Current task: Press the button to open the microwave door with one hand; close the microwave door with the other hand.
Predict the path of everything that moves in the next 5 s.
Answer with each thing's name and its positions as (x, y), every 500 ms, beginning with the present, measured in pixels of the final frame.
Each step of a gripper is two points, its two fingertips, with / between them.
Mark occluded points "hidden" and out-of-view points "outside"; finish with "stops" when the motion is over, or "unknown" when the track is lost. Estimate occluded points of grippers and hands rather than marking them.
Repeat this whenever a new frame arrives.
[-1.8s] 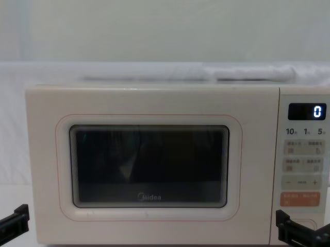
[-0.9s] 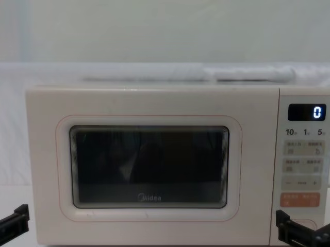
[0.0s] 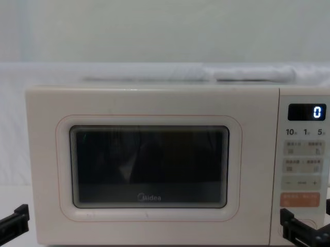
right gripper: (284, 215)/(329, 205) (296, 213)/(319, 208) (308, 212)/(314, 211) (307, 212)/(313, 211) (308, 209)/(314, 208) (314, 203)/(319, 202) (309, 216)/(315, 214) (305, 228)/(310, 227) (298, 230)/(303, 229) (295, 229)/(300, 228) (296, 228)/(302, 227)

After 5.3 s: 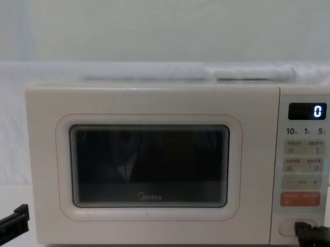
cream microwave door with window: (152, 166) (152, 166) (151, 168) (142, 183) (42, 181) (23, 179) stops
right gripper: (297, 228)/(302, 227) (299, 228)/(304, 227) (294, 226)/(299, 225) (290, 227)/(295, 226) (295, 227)/(301, 226) (300, 231)/(305, 230) outside outside outside outside outside

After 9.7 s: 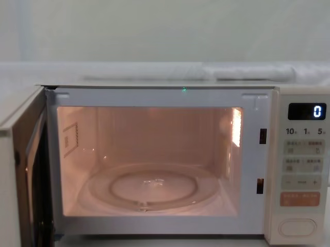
cream microwave door with window: (24, 179) (24, 179) (24, 180) (26, 180) (70, 180) (114, 179) (158, 179) (157, 175) (156, 172) (155, 170) (155, 169)
left gripper: outside outside outside outside outside outside (211, 132)/(206, 129) (234, 129)/(229, 126) (257, 125)/(252, 123) (273, 125)/(267, 122) (267, 125)/(261, 123)

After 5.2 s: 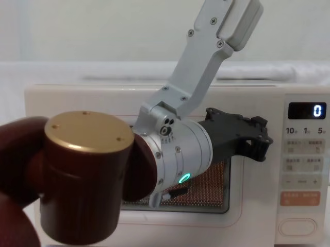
left gripper: (265, 125)/(259, 122) (262, 122)/(257, 119) (260, 122)/(254, 120) (259, 122)/(253, 119) (236, 135)/(230, 132) (212, 149)/(206, 146) (110, 156)/(104, 153) (22, 171)/(15, 169) outside outside outside

